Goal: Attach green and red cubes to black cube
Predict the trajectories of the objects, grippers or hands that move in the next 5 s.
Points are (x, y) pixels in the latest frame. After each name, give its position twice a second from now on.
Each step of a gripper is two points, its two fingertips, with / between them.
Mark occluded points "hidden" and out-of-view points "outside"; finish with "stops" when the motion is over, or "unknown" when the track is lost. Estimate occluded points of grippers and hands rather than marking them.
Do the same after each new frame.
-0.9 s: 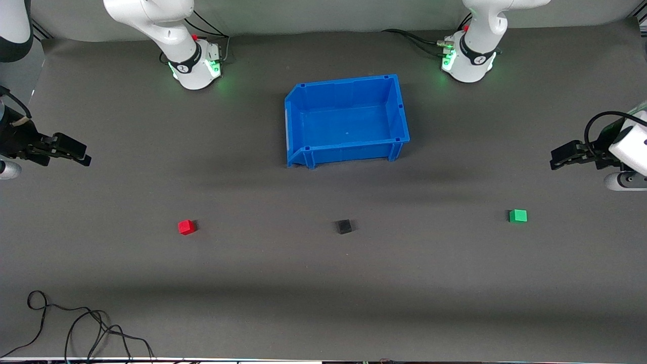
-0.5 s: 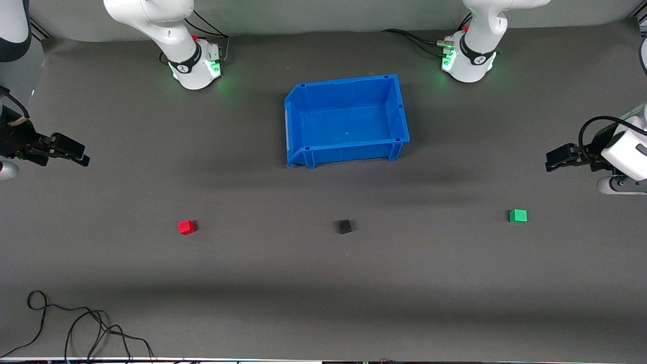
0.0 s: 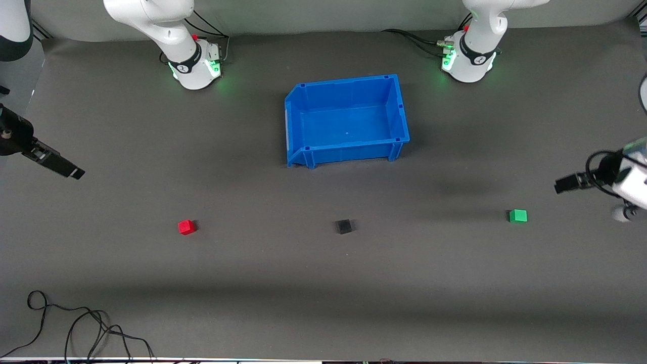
red cube: (186, 227) (186, 227) (186, 227) (186, 227) (186, 227) (186, 228) (187, 231) (210, 237) (261, 239) (293, 237) (321, 234)
green cube: (518, 215) (518, 215) (518, 215) hidden hidden (503, 224) (452, 232) (414, 239) (378, 229) (365, 227) (355, 227)
robot's left gripper: (558, 190)/(595, 183) (539, 219)/(568, 208) (507, 217)/(533, 217) (502, 220)/(524, 222) (511, 221)/(522, 223) (503, 232)/(513, 230) (452, 242)/(459, 234) (418, 247)/(420, 236) (382, 234)/(380, 224) (367, 233)/(365, 223) (358, 232)/(355, 222)
robot's right gripper: (55, 157)/(80, 176) (93, 159)/(98, 191) (128, 179)/(131, 210) (162, 203)/(163, 232) (177, 214)/(180, 239) (180, 219)/(184, 243) (184, 227)/(186, 237) (202, 233)/(203, 245) (259, 235)/(259, 247) (304, 233)/(304, 245) (328, 229)/(328, 240)

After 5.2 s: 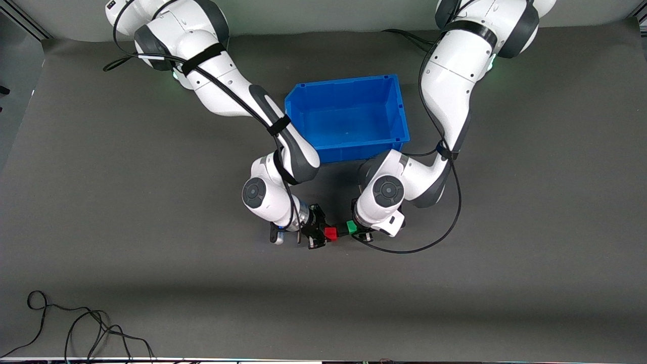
robot's left gripper: (358, 232)/(355, 222) (360, 235)/(357, 224) (364, 249)/(358, 223) (420, 268)/(420, 238) (474, 252)/(486, 223) (523, 221)/(551, 203) (550, 181)/(589, 178) (552, 172)/(593, 171) stops
robot's right gripper: (328, 229)/(328, 241) (328, 230)/(328, 241) (328, 231)/(328, 242) (325, 230)/(324, 250) (300, 233)/(299, 262) (262, 213)/(270, 244) (193, 194)/(209, 222) (118, 180)/(143, 201) (56, 180)/(89, 190) (44, 183)/(82, 183) (46, 183)/(84, 183)

